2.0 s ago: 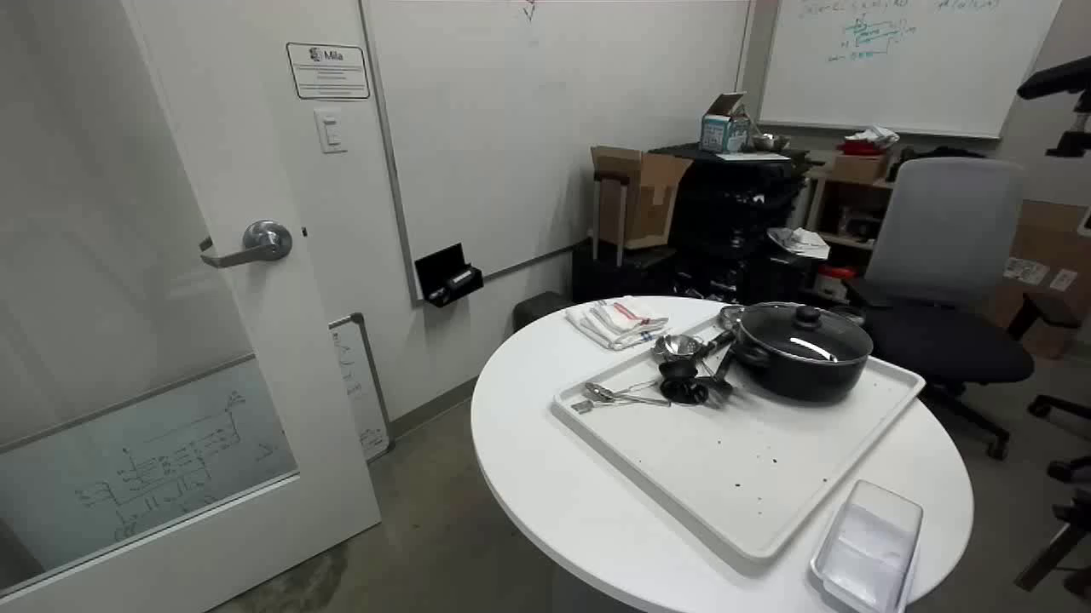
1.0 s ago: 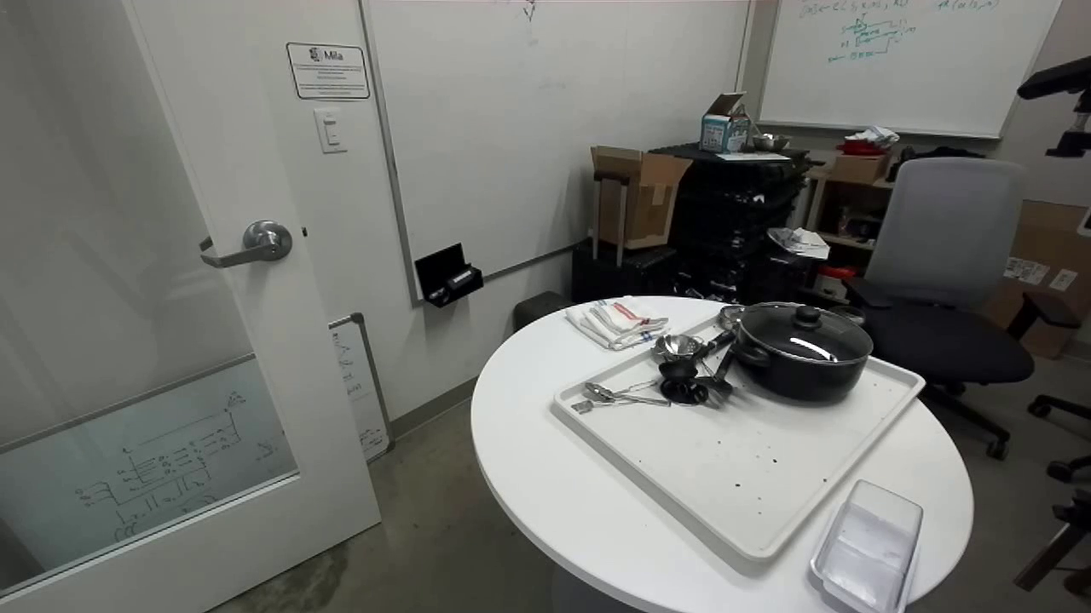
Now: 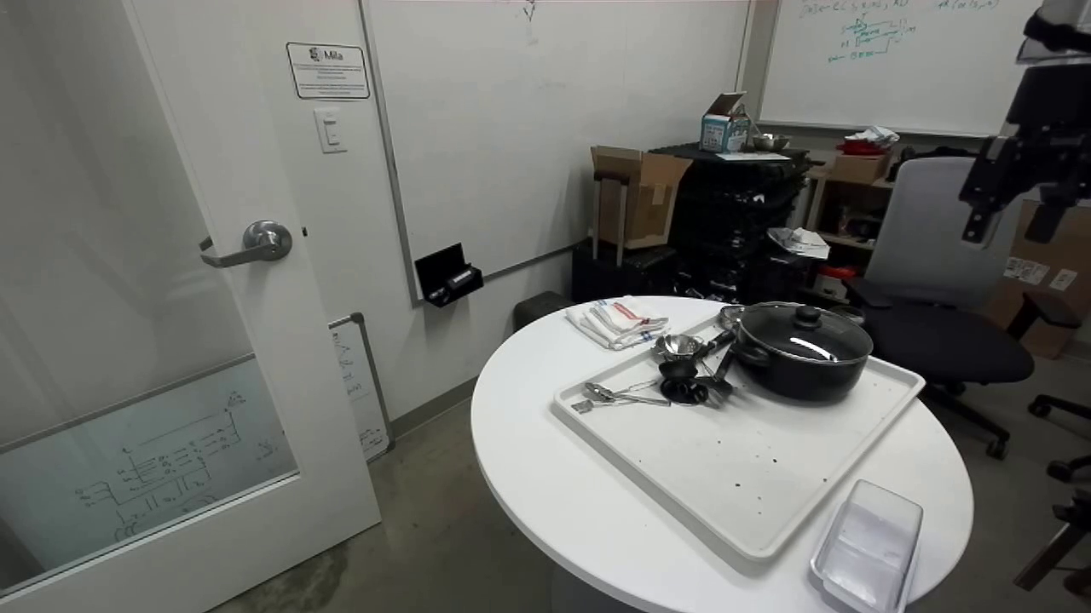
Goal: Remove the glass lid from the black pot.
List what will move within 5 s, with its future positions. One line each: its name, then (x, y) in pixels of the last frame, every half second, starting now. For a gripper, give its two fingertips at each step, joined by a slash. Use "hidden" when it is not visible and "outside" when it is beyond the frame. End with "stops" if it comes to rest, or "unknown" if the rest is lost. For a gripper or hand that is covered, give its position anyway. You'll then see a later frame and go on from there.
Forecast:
gripper: (1033, 240)/(974, 246) (966, 248)/(897, 248) (909, 262)/(841, 256) (875, 276)/(813, 268) (863, 286)/(807, 277) (846, 295)/(798, 282) (832, 311)/(789, 298) (821, 321)/(784, 308) (814, 316)/(793, 308) (814, 316)/(792, 308) (809, 308)/(787, 300)

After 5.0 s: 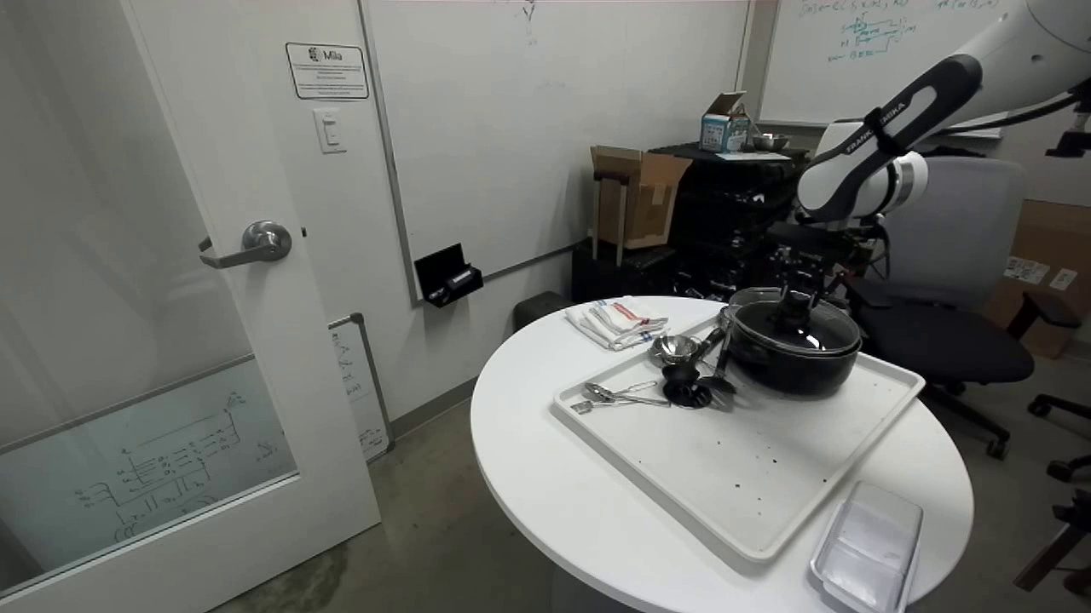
glass lid with black knob: (794, 322) (788, 326) (776, 338) (764, 355) (772, 378) (782, 401) (793, 423) (793, 433) (780, 446) (763, 446) (753, 443)
gripper: (809, 308)/(787, 300) (804, 310)/(779, 303) (787, 319)/(760, 316) (772, 331)/(744, 333) (774, 350)/(748, 358) (783, 373)/(762, 387) (785, 391)/(770, 407) (783, 400)/(770, 415) (775, 419)/(763, 435) (760, 417)/(747, 432) (752, 413)/(740, 428)

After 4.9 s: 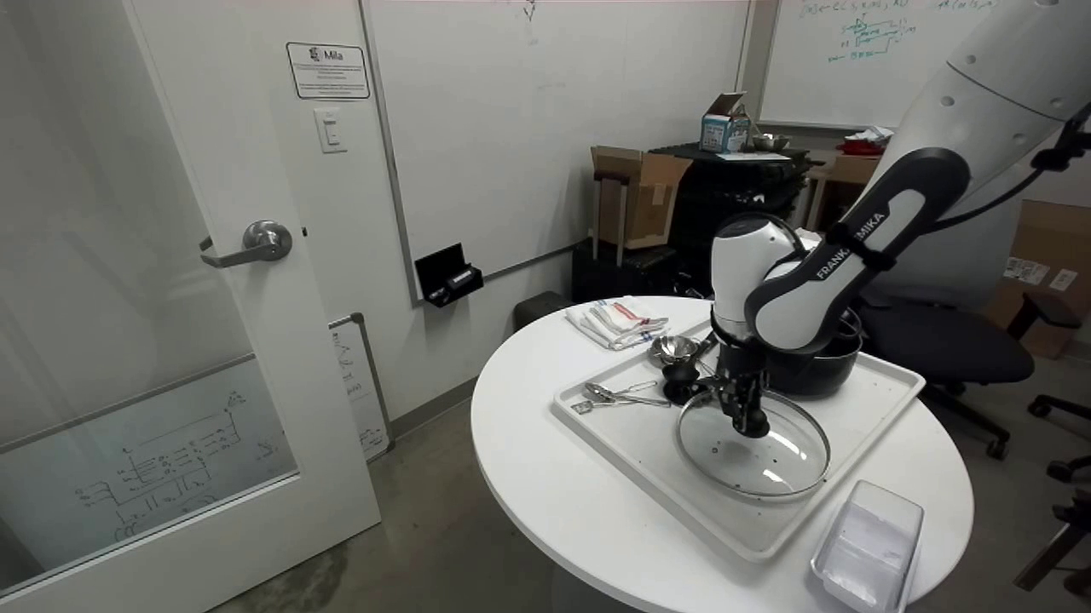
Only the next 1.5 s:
gripper: (753, 413)/(740, 428) (758, 405)/(738, 429) (761, 399)/(737, 427) (782, 392)/(758, 421)

